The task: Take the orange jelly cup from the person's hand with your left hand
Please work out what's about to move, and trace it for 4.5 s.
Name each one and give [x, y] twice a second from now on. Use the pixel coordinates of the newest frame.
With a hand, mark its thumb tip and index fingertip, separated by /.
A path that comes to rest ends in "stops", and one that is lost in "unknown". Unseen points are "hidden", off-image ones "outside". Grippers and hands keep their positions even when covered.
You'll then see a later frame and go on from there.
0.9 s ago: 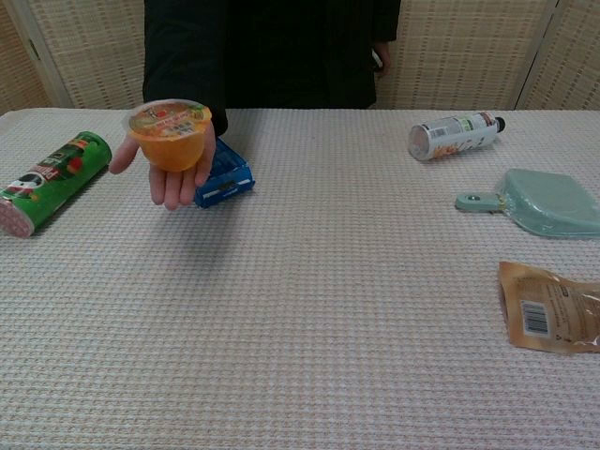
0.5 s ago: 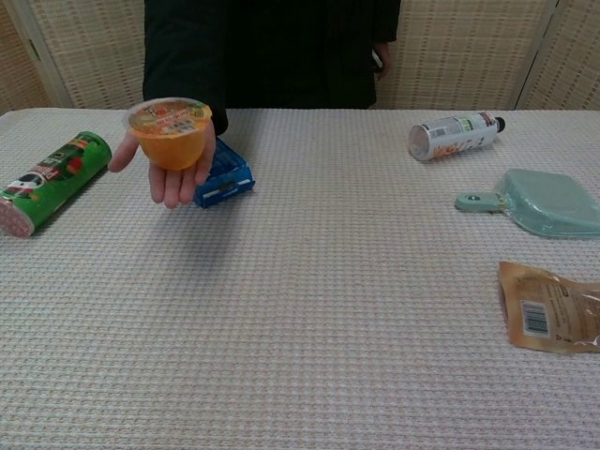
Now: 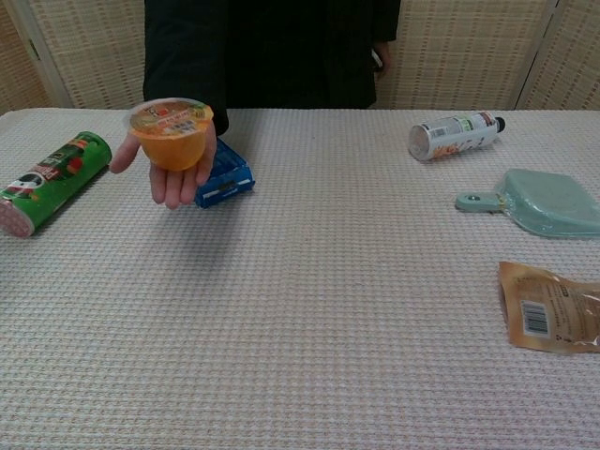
orange jelly cup: [171, 132] [172, 133] [175, 134] [177, 133] [176, 131] [158, 114] [90, 157] [67, 205] [73, 231] [77, 247]
left robot hand: outside [69, 167]/[122, 57] [142, 171]/[200, 74] [175, 167]/[230, 82] [188, 164]/[226, 110] [179, 140]/[202, 91] [111, 191]/[143, 137] [91, 238]/[117, 190] [85, 243]/[118, 169] [81, 247]/[119, 156]
human hand on the left: [114, 170]/[158, 201] [122, 173]/[159, 201] [132, 169]/[159, 200] [145, 166]/[162, 200] [148, 165]/[165, 198] [148, 163]/[166, 189] [157, 161]/[177, 188] [157, 160]/[179, 189] [153, 157]/[173, 188] [150, 156]/[170, 188]

